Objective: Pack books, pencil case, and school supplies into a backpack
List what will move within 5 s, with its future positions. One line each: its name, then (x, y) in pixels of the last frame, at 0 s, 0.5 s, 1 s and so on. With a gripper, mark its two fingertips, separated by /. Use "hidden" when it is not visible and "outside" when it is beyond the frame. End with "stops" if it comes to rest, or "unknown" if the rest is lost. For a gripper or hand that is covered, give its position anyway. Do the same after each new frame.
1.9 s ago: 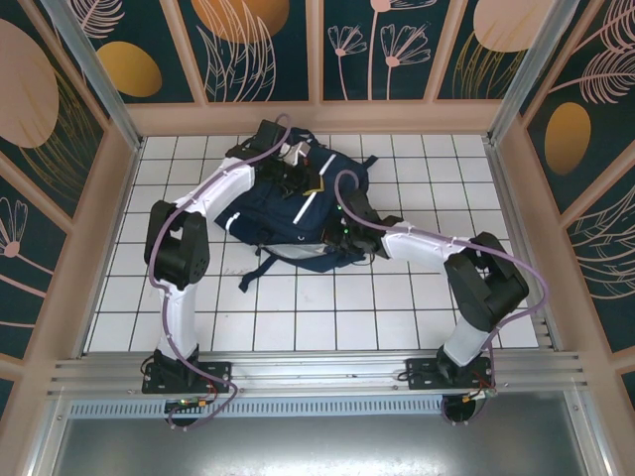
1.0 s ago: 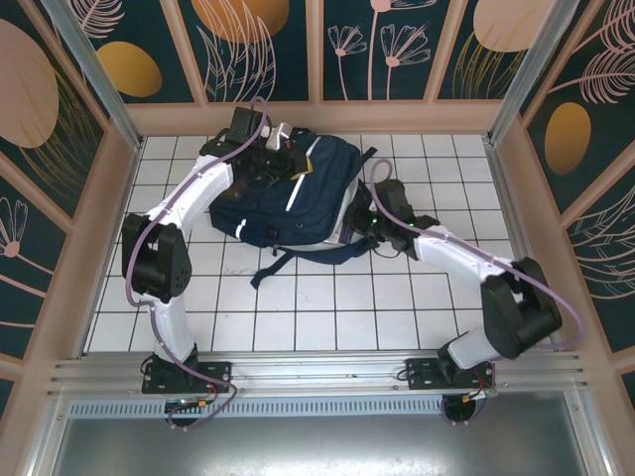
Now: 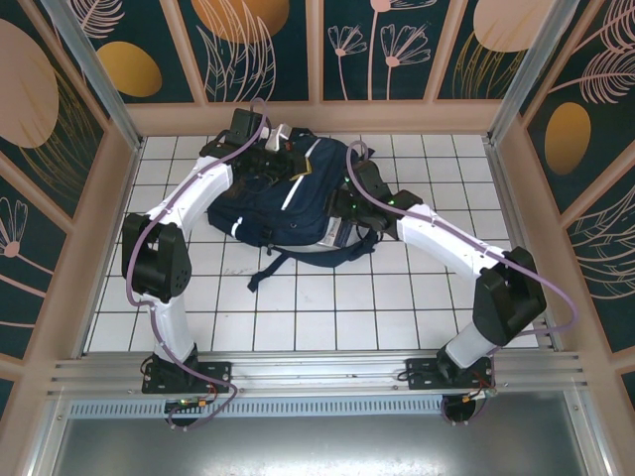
navy blue backpack: (289, 197) (289, 197) (289, 197) (289, 197) (290, 197) (289, 198) (283, 202) (280, 200) (296, 210) (301, 215) (306, 219)
left gripper: (311, 171)/(309, 175) (308, 169)/(306, 173) (302, 166)/(300, 170) (299, 165)/(297, 169) (297, 164)/(295, 168) (291, 160)/(289, 164) (278, 157)/(277, 161) (278, 157)/(277, 161) (334, 199)/(331, 204) (303, 222)/(298, 229) (272, 244)/(265, 253)
right gripper: (327, 201)/(326, 209) (342, 209)/(341, 217) (355, 209)/(354, 216) (344, 190)/(343, 198) (333, 182)/(333, 188) (317, 170)/(322, 183) (312, 164)/(314, 185) (331, 193)/(333, 200) (392, 185)/(391, 192) (384, 183)/(383, 190) (377, 181)/(376, 188)

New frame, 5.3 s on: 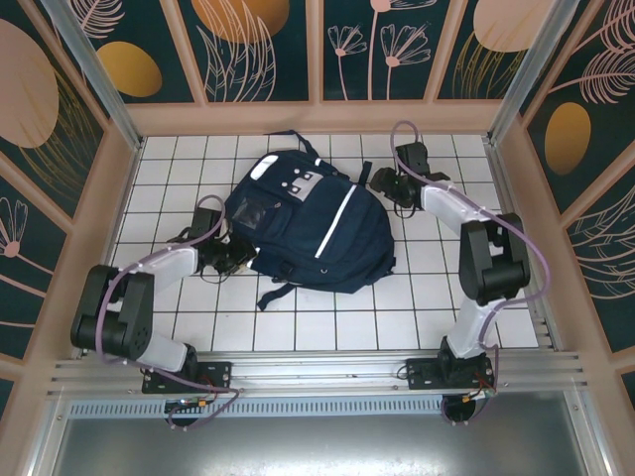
navy blue backpack: (310, 222) (320, 213) (331, 204) (335, 200) stops
left gripper: (253, 258)/(245, 268) (265, 254)/(260, 264) (278, 250)/(275, 261) (284, 250)/(282, 261) (283, 251)/(281, 262) (294, 255)/(293, 264) (303, 249)/(302, 256) (310, 241)/(310, 246) (315, 235)/(316, 240) stops
right gripper: (372, 179)/(371, 186) (357, 190)/(356, 199) (342, 201)/(341, 211) (362, 208)/(363, 218) (374, 206)/(375, 214) (373, 201)/(374, 205) (369, 186)/(370, 190) (365, 174)/(366, 178) (364, 171)/(365, 175) stops

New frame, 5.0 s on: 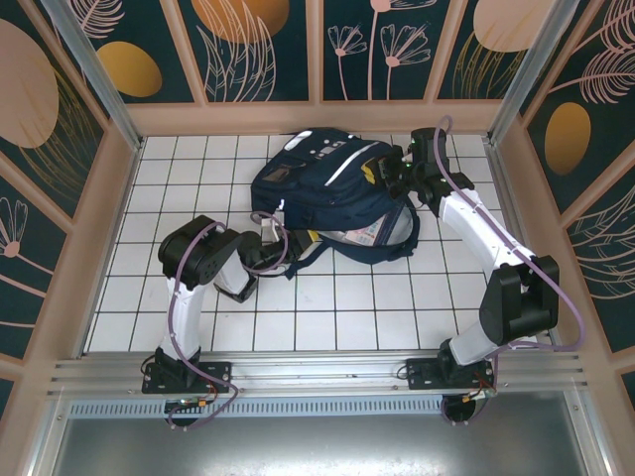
navy blue backpack: (335, 195) (335, 196) (335, 196) (336, 197) (336, 198) (336, 198) (334, 198) (310, 198) (301, 198) stops
left gripper: (317, 233)/(319, 238) (314, 241)/(315, 246) (320, 249)/(320, 254) (333, 257)/(331, 264) (341, 264)/(338, 274) (345, 267)/(341, 278) (341, 266)/(339, 271) (304, 269)/(303, 274) (288, 271)/(287, 276) stops
right gripper: (362, 167)/(363, 171) (365, 174)/(366, 178) (372, 190)/(374, 195) (385, 197)/(388, 204) (408, 200)/(410, 207) (415, 212)/(416, 219) (398, 237)/(400, 243) (338, 245)/(339, 252) (329, 215)/(329, 223) (345, 190)/(344, 197) (354, 181)/(354, 187)

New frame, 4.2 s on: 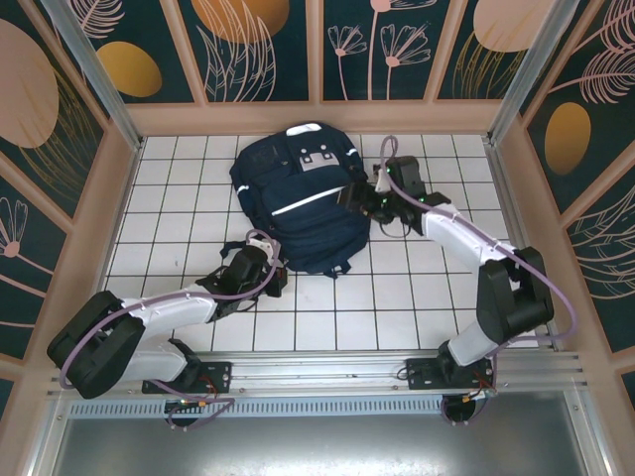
navy blue backpack: (301, 198) (302, 200) (303, 202) (321, 210) (347, 221) (348, 221) (348, 221) (348, 221) (348, 220) (345, 215) (342, 212)
right gripper: (339, 195)/(338, 203) (349, 186)/(348, 193) (358, 177)/(358, 183) (376, 187)/(377, 193) (362, 218)/(363, 226) (310, 235)/(310, 244) (321, 241)/(315, 251) (323, 244)/(316, 257) (318, 248)/(314, 255) (309, 229)/(306, 234) (303, 222)/(300, 227)

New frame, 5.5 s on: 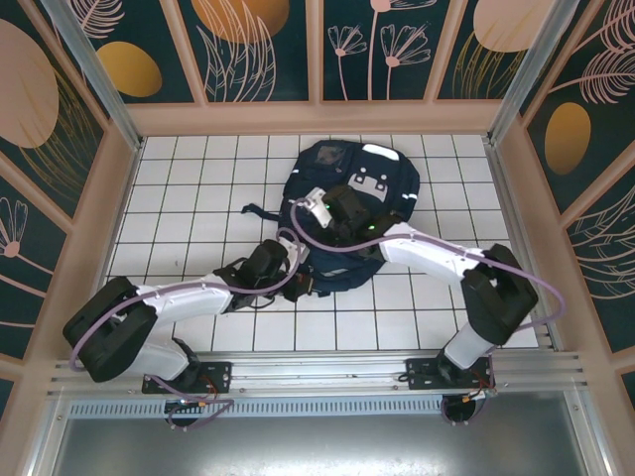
navy blue backpack: (347, 214) (347, 212) (339, 206) (339, 206) (339, 206) (334, 207) (332, 209) (332, 209) (331, 215) (333, 222) (335, 227)
left gripper: (313, 280)/(309, 293) (317, 279)/(314, 288) (312, 275)/(310, 281) (305, 277)/(303, 283) (303, 277)/(301, 283) (299, 275)/(297, 281) (295, 276)/(293, 282) (294, 274)/(293, 280) (289, 274)/(288, 280) (286, 274)/(285, 280) (283, 274)/(282, 280)
right gripper: (324, 233)/(321, 238) (323, 232)/(321, 237) (291, 214)/(292, 221) (379, 165)/(379, 173) (396, 207)/(398, 213) (387, 222)/(389, 228) (378, 222)/(381, 230) (400, 151)/(399, 158) (395, 167)/(395, 173) (381, 175)/(381, 182) (353, 206)/(350, 215)

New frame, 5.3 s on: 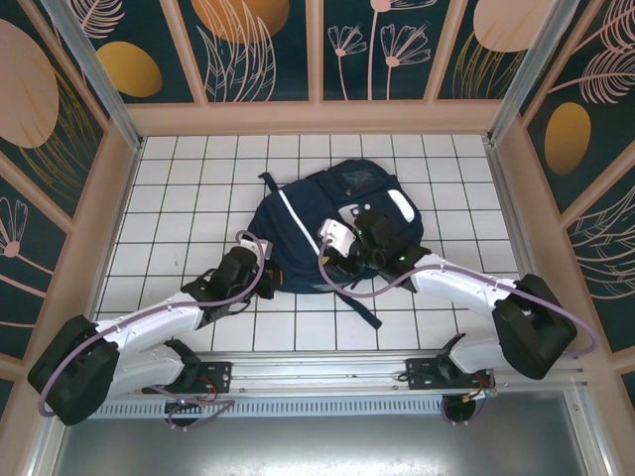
navy blue backpack: (335, 227) (335, 227) (335, 226) (332, 220) (327, 215) (320, 211) (317, 211) (314, 210) stops
left gripper: (282, 274)/(281, 280) (280, 274)/(279, 280) (279, 272)/(278, 279) (275, 269)/(275, 276) (274, 271)/(274, 279) (275, 270)/(275, 279) (277, 267)/(277, 277) (280, 263)/(280, 275) (284, 263)/(284, 274) (291, 264)/(290, 276) (297, 264)/(296, 276)
right gripper: (330, 251)/(322, 262) (315, 230)/(313, 272) (312, 241)/(312, 273) (310, 254)/(310, 262) (304, 247)/(303, 253) (294, 239)/(292, 244) (284, 230)/(282, 235) (275, 221)/(273, 225) (267, 213)/(265, 217) stops

